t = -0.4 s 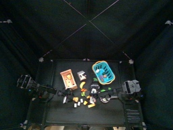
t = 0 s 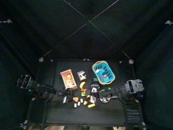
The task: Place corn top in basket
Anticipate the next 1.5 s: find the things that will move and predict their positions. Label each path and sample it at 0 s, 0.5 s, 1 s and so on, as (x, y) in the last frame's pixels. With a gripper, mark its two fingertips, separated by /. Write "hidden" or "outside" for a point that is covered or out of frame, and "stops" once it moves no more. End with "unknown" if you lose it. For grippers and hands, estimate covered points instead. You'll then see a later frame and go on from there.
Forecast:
yellow toy corn top: (89, 96) (92, 83) (99, 76) (104, 72)
right gripper: (88, 97)/(89, 95) (91, 84)/(93, 82) (98, 77)/(100, 75) (102, 73)/(105, 71)

